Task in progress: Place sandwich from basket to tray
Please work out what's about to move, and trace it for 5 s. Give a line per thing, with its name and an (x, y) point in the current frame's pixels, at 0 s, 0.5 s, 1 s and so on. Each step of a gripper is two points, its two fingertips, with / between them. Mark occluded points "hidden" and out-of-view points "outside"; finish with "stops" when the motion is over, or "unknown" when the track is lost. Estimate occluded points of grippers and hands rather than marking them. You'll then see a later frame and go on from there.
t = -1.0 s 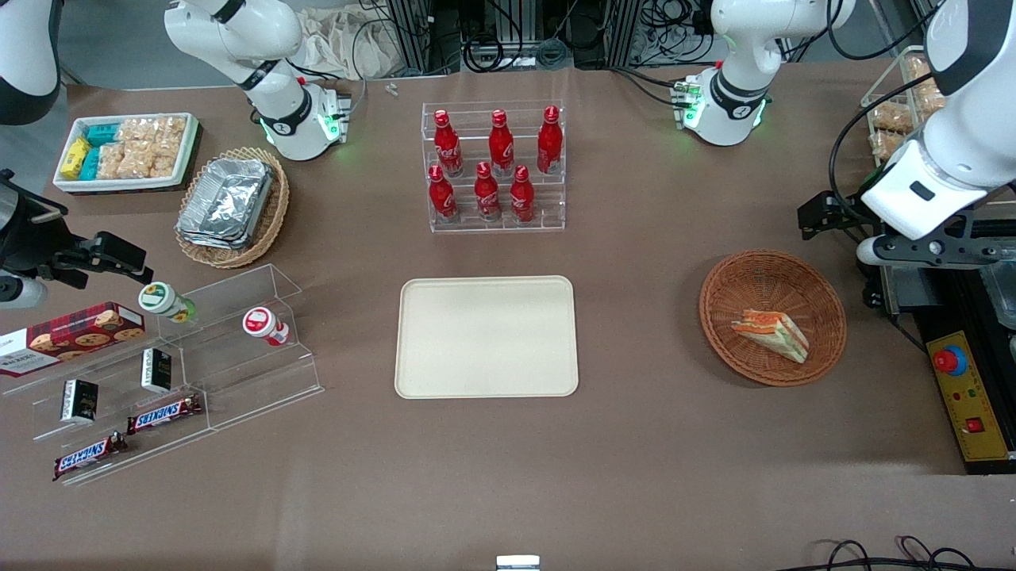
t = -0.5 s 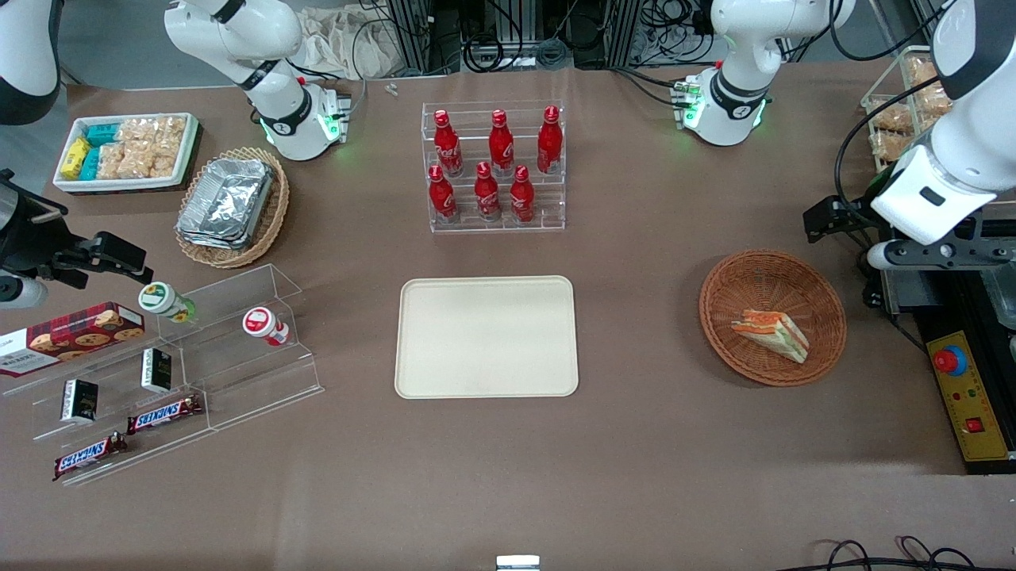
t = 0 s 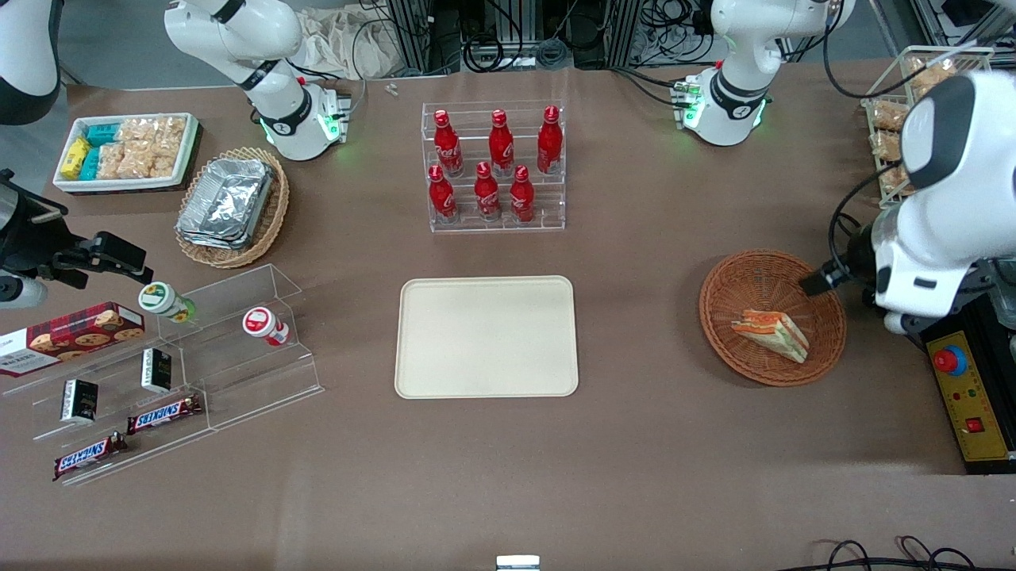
wrapped triangular sandwich: (772, 333) (772, 333) (772, 333) (778, 313) (773, 291) (640, 286) (560, 312) (557, 327) stops
gripper: (809, 291)/(856, 260) (789, 330)/(819, 295) (764, 346)/(785, 310) (775, 339)/(785, 321) (769, 286)/(777, 278) (626, 263)/(637, 261) (552, 298)/(562, 298) (549, 319)/(558, 319) (539, 324)/(577, 321) (600, 312)/(658, 304) (781, 265)/(847, 268)

